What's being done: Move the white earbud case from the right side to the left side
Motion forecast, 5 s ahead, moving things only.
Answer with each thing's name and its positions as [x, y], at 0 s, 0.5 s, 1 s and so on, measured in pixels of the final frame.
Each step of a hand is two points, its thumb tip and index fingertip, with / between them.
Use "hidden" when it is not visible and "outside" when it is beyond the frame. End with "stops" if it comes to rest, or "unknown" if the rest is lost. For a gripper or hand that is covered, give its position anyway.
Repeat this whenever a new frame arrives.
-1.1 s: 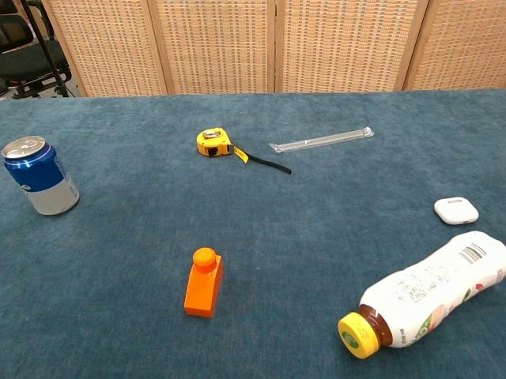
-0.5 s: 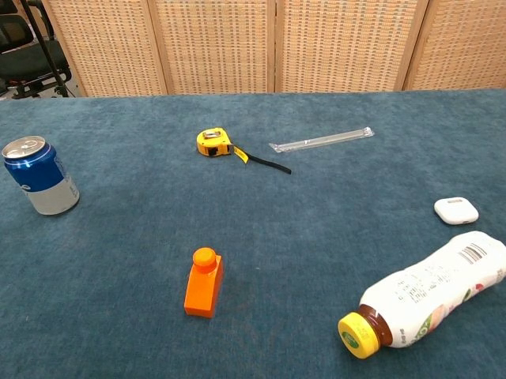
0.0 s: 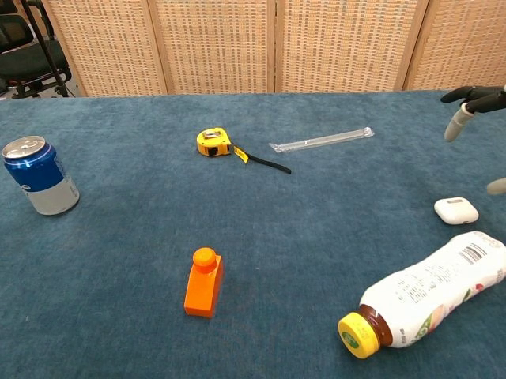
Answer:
white earbud case: [456, 211] [456, 211] [452, 210] [433, 200] [359, 176] [279, 206] [261, 209] stops
left robot hand: outside outside outside outside outside outside outside outside [78, 147]/[132, 25] [188, 178]/[234, 82] [257, 212]/[292, 132]
right robot hand: [489, 189]/[448, 140] [471, 212]/[436, 169] [460, 222]/[436, 189] [439, 216]/[426, 188] [364, 192]/[354, 163] [288, 211]/[282, 173] [306, 153]/[279, 74] outside outside outside outside

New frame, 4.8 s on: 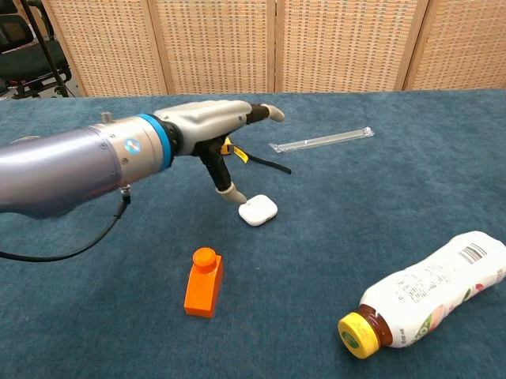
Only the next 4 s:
white earbud case: [258, 210] [258, 210] [254, 202] [252, 199] [243, 189] [200, 171] [116, 177] [118, 185] [121, 201]
left robot hand: [245, 201]/[283, 118] [274, 228]/[305, 152] [261, 218]/[286, 144] [250, 212]/[268, 169] [235, 202]/[248, 177] [194, 183]/[204, 158] [111, 189]/[120, 164] [111, 197]/[123, 173] [113, 212]/[126, 189]

